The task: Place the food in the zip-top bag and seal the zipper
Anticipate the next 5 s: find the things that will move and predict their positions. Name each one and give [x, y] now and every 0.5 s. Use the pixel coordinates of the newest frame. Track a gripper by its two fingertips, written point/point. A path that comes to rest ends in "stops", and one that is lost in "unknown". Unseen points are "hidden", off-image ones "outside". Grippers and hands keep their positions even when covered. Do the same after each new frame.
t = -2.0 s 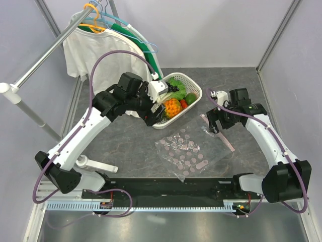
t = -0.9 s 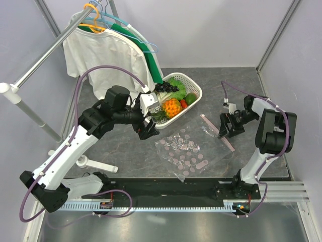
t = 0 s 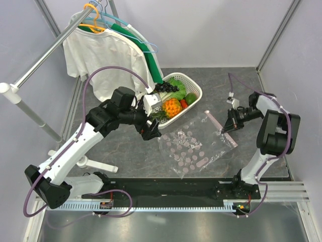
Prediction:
clear zip-top bag with pink dots: [196, 144] [213, 115] [215, 112] [204, 116] [203, 119] [203, 119] [203, 119] [205, 118] [232, 108] [239, 121] [227, 123]
robot's left gripper: [153, 119]/[161, 134] [168, 101]/[179, 111] [189, 95]/[200, 95] [194, 105]/[206, 102] [199, 108]/[207, 107] [203, 109]/[203, 109] [203, 110]/[203, 110] [205, 111]/[205, 111] [231, 103]/[231, 103] [216, 113]/[216, 113] [192, 112]/[201, 115]
robot's right gripper: [222, 132]/[222, 132] [235, 103]/[235, 103] [230, 111]/[230, 111] [209, 117]/[209, 117] [203, 118]/[203, 118] [204, 112]/[210, 109] [205, 110]/[211, 107] [208, 112]/[208, 112] [238, 103]/[238, 103] [230, 114]/[230, 114] [226, 116]/[226, 116]

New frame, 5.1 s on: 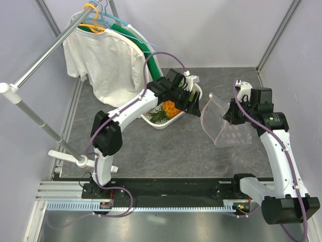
clear zip-top bag with pink dots: [225, 124] [226, 123] [226, 123] [226, 123] [226, 123] [226, 123] [226, 123] [227, 123] [224, 119] [219, 113] [218, 108]
orange toy pineapple: [168, 110] [168, 110] [168, 110] [169, 110] [169, 107] [174, 102] [192, 107] [195, 124] [195, 121] [198, 115] [201, 108]
robot's left gripper: [189, 111]/[199, 115] [151, 99]/[161, 108] [150, 105]/[158, 117] [155, 109]/[161, 120] [158, 114]/[158, 114] [156, 110]/[156, 110] [182, 118]/[182, 118] [180, 130]/[180, 130] [183, 129]/[183, 129] [189, 134]/[189, 134] [194, 121]/[194, 121]
robot's right gripper: [224, 117]/[224, 117] [219, 116]/[219, 116] [218, 116]/[218, 116] [218, 116]/[218, 116] [218, 116]/[218, 116] [218, 115]/[218, 115] [215, 117]/[215, 117] [215, 116]/[215, 116] [212, 116]/[212, 116] [209, 118]/[209, 118] [205, 118]/[205, 118]

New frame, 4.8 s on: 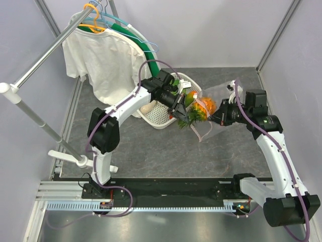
clear zip-top bag with pink dots: [216, 109] [220, 106] [217, 111] [214, 108] [203, 110] [192, 125] [195, 122] [200, 117] [204, 115] stops
orange toy pineapple: [200, 110] [203, 104] [202, 106] [204, 100] [198, 99] [195, 131] [198, 132] [203, 129] [200, 123] stops
robot's left gripper: [189, 123]/[189, 123] [197, 119]/[197, 119] [194, 122]/[194, 122] [198, 116]/[198, 116] [190, 111]/[194, 112] [179, 109]/[190, 114] [161, 102]/[174, 107] [188, 106]/[188, 106] [174, 94]/[183, 105] [163, 90]/[164, 103] [153, 101]/[155, 112]
robot's right gripper: [208, 118]/[208, 118] [201, 118]/[201, 118] [201, 119]/[201, 119] [195, 117]/[195, 117] [193, 106]/[193, 106] [200, 108]/[200, 108] [201, 111]/[201, 111] [211, 104]/[211, 104] [219, 112]/[219, 112] stops

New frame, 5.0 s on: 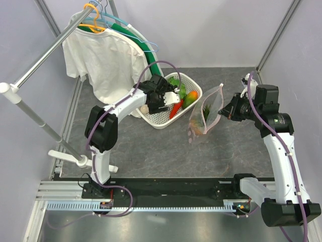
white toy radish: [149, 104] [149, 105] [150, 106] [150, 104] [166, 95] [187, 88] [206, 89] [211, 90] [207, 98] [203, 105] [202, 106]
white T-shirt on orange hanger: [109, 67] [108, 66] [108, 66] [106, 66] [107, 68] [108, 70] [107, 74] stops
robot's left gripper: [154, 101]/[156, 112] [148, 101]/[152, 111] [150, 107]/[155, 116] [147, 105]/[153, 111] [161, 103]/[166, 111] [182, 92]/[185, 101] [200, 94]/[203, 104] [207, 95]/[209, 104] [203, 103]/[207, 111] [197, 108]/[203, 119] [193, 109]/[200, 121]
robot's right gripper: [220, 112]/[220, 112] [219, 112]/[219, 112] [219, 112]/[219, 112] [218, 112]/[218, 112] [218, 111]/[218, 111] [217, 111]/[217, 111] [215, 110]/[215, 110] [212, 108]/[212, 108] [211, 107]/[211, 107] stops

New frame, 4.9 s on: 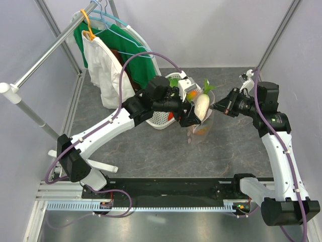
white toy radish: [202, 104] [202, 110] [198, 124] [196, 132] stops
dark toy grapes: hidden hidden hidden hidden hidden [169, 87] [169, 87] [170, 85] [178, 80] [192, 80] [206, 94]
robot's left gripper: [193, 109]/[201, 122] [194, 106]/[199, 116] [185, 103]/[192, 113] [176, 77]/[185, 89] [167, 85]/[169, 98] [163, 83]/[164, 91] [165, 89]/[165, 90] [163, 83]/[163, 83] [171, 76]/[171, 76] [189, 70]/[189, 70] [206, 87]/[206, 87]

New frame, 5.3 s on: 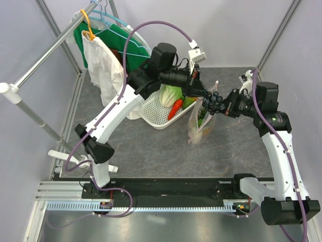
clear zip-top bag with pink dots: [202, 115] [201, 115] [205, 115] [211, 115] [212, 115] [212, 115] [212, 115] [212, 115] [211, 115] [208, 115] [206, 115]
orange toy pineapple: [204, 124] [204, 124] [206, 121] [210, 120] [211, 119] [211, 119] [211, 119] [211, 119] [210, 119] [208, 119] [206, 119]
dark toy grapes: [213, 103] [206, 108] [203, 129] [206, 132] [207, 132] [207, 132] [207, 132] [207, 132] [206, 132] [204, 133] [202, 134]
orange-red toy carrot: [176, 107] [176, 107] [176, 107] [176, 107] [176, 107] [176, 107] [176, 108] [176, 102] [186, 89] [213, 79] [224, 85]
robot's left gripper: [209, 95]/[209, 95] [199, 99]/[201, 101] [185, 78]/[193, 89] [178, 87]/[185, 95] [179, 96]/[183, 101] [174, 107]/[179, 111] [171, 110]/[178, 114] [172, 107]/[175, 108] [180, 93]/[183, 95] [207, 81]/[209, 84] [220, 92]/[222, 94]
robot's right gripper: [212, 108]/[212, 108] [213, 108]/[213, 108] [216, 105]/[216, 105] [229, 103]/[229, 103] [229, 103]/[229, 103] [229, 103]/[229, 103] [228, 103]/[228, 103] [228, 103]/[228, 103] [227, 103]/[227, 103] [222, 102]/[222, 102] [220, 102]/[220, 102]

